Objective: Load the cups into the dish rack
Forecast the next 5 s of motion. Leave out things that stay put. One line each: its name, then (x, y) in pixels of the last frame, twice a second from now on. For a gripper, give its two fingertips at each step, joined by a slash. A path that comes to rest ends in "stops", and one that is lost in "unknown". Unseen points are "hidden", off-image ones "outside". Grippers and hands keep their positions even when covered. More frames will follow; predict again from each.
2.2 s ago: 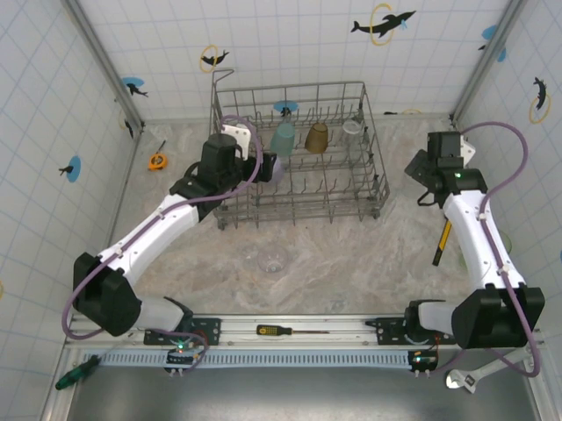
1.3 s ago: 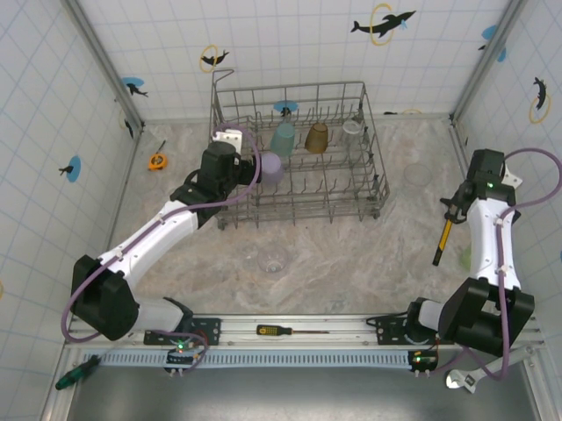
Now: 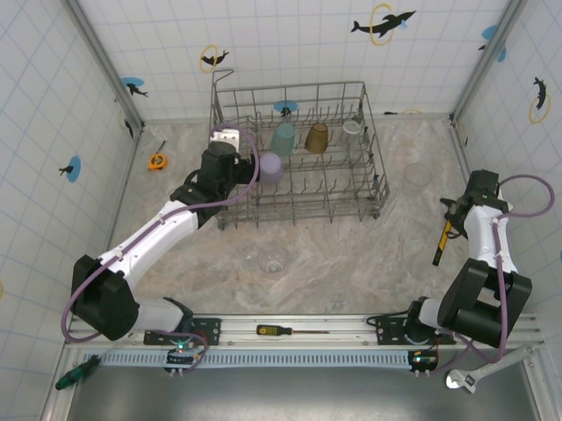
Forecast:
green translucent cup: hidden hidden hidden hidden (396, 146) (367, 146) (338, 146) (328, 149) (324, 148) (322, 144) (316, 145)
robot's left gripper: (223, 153)/(256, 155) (223, 154)/(256, 155) (223, 154)/(256, 156) (223, 154)/(256, 155) (222, 154)/(255, 155) (223, 154)/(256, 155) (229, 135)/(263, 133) (249, 132)/(278, 124) (273, 133)/(293, 116) (290, 137)/(302, 116) (293, 138)/(302, 116)
robot's right gripper: (475, 233)/(476, 234) (468, 218)/(469, 219) (460, 196)/(461, 197) (428, 159)/(429, 160) (389, 144)/(390, 144) (354, 136)/(355, 136) (339, 147)/(339, 147) (331, 149)/(331, 149) (330, 148)/(330, 148) (329, 144)/(329, 144) (324, 145)/(324, 146)

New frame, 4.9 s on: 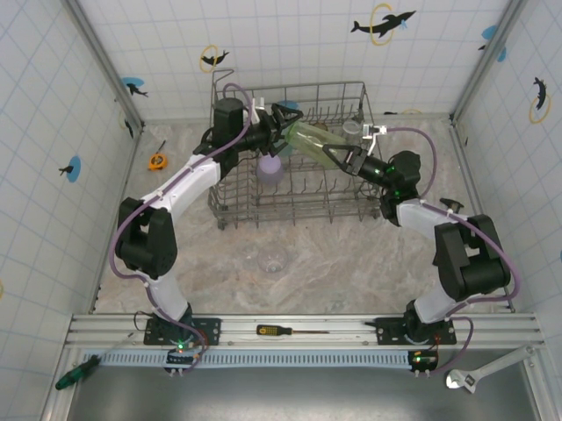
green translucent cup: (316, 145) (313, 145) (312, 145) (309, 143) (303, 138) (298, 133) (297, 141) (302, 145) (306, 148) (308, 156) (309, 162)
robot's left gripper: (293, 138)/(302, 115) (295, 137)/(302, 119) (297, 138)/(302, 123) (295, 139)/(302, 125) (277, 130)/(290, 119) (274, 119)/(292, 112) (280, 120)/(301, 118) (288, 122)/(309, 122) (292, 122)/(313, 124) (295, 130)/(316, 132) (298, 141)/(317, 143)
robot's right gripper: (324, 146)/(324, 146) (321, 144)/(321, 144) (319, 144)/(319, 145) (319, 142)/(321, 145) (335, 148)/(344, 154) (352, 151)/(366, 159) (359, 160)/(375, 169) (361, 162)/(377, 171) (361, 167)/(376, 177) stops

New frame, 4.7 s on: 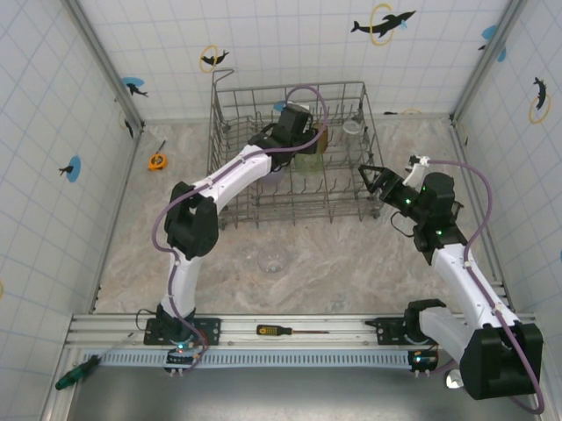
robot's left gripper: (296, 135)/(316, 137) (297, 141)/(321, 143) (298, 138)/(327, 140) (289, 108)/(321, 109) (260, 126)/(293, 126) (211, 144)/(243, 138) (193, 156)/(223, 147) (183, 152)/(213, 141) (176, 152)/(207, 141) stops
robot's right gripper: (361, 167)/(376, 177) (363, 168)/(379, 179) (363, 168)/(379, 179) (368, 171)/(388, 183) (379, 176)/(402, 191) (398, 172)/(422, 191) (407, 175)/(432, 196) (418, 181)/(438, 202) (423, 180)/(435, 196) (424, 180)/(428, 186) (423, 186)/(424, 187)

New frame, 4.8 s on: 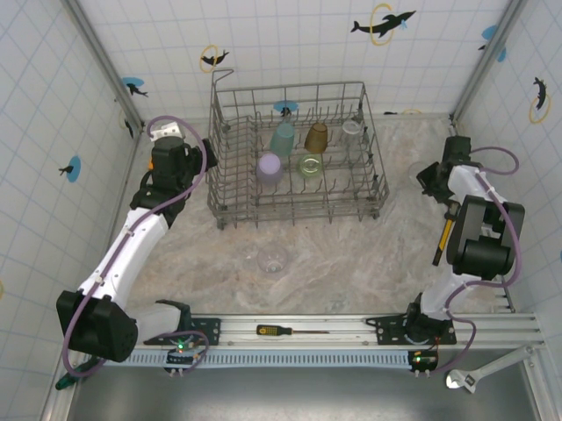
clear faceted cup: (418, 178) (415, 169) (411, 160) (397, 145) (358, 133) (326, 136) (313, 135) (297, 132) (289, 131) (282, 129) (282, 127)
robot's left gripper: (176, 152)/(207, 141) (176, 152)/(207, 142) (178, 148)/(210, 139) (181, 128)/(213, 118) (203, 128)/(230, 114) (232, 123)/(249, 104) (249, 123)/(258, 102) (257, 128)/(263, 106) (264, 134)/(269, 111) (269, 133)/(273, 112) (271, 131)/(274, 115)
robot's right gripper: (425, 186)/(425, 186) (423, 180)/(424, 181) (421, 171)/(421, 171) (406, 151)/(407, 152) (369, 138)/(369, 139) (336, 142)/(336, 142) (323, 139)/(323, 140) (306, 135)/(306, 136) (297, 134)/(297, 134) (293, 132)/(293, 132) (291, 130)/(291, 131)

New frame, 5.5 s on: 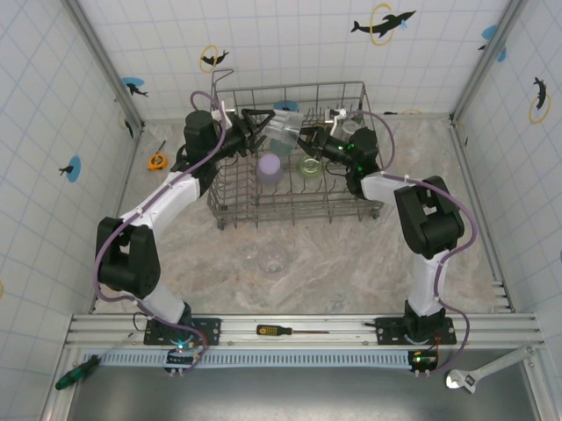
clear faceted cup: (283, 127) (282, 128) (275, 127) (256, 127) (234, 133) (231, 137) (232, 139) hidden hidden hidden (229, 150)
robot's left gripper: (270, 129)/(274, 114) (266, 128)/(273, 116) (256, 122)/(266, 111) (230, 121)/(247, 113) (212, 122)/(234, 117) (213, 129)/(236, 126) (227, 126)/(248, 125) (222, 132)/(243, 132) (223, 139)/(244, 139) (222, 135)/(245, 134) (221, 129)/(251, 125)
robot's right gripper: (290, 130)/(290, 131) (288, 129)/(288, 136) (295, 128)/(296, 136) (312, 127)/(316, 136) (323, 135)/(335, 143) (329, 144)/(345, 152) (334, 149)/(350, 157) (336, 150)/(351, 159) (336, 149)/(352, 158) (340, 147)/(355, 156) (343, 145)/(358, 154)

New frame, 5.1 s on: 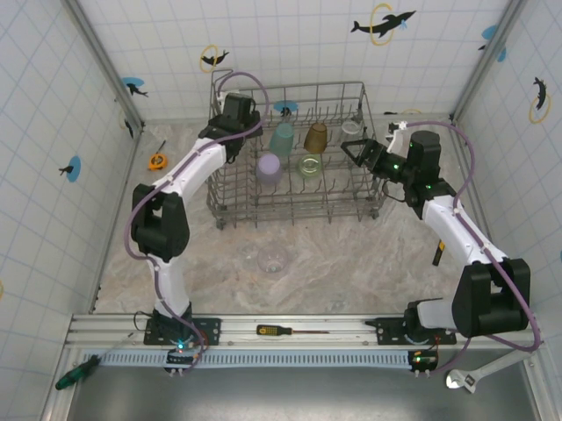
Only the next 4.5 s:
robot's left gripper: (223, 125)/(253, 119) (219, 110)/(251, 102) (182, 127)/(216, 115) (151, 155)/(182, 140) (139, 175)/(166, 156) (141, 183)/(169, 169) (144, 183)/(172, 172) (146, 181)/(166, 173) (152, 183)/(160, 180) (160, 183)/(160, 183)
robot's right gripper: (343, 145)/(358, 154) (345, 147)/(360, 157) (345, 152)/(360, 162) (345, 153)/(360, 163) (344, 155)/(360, 164) (345, 161)/(360, 171) stops

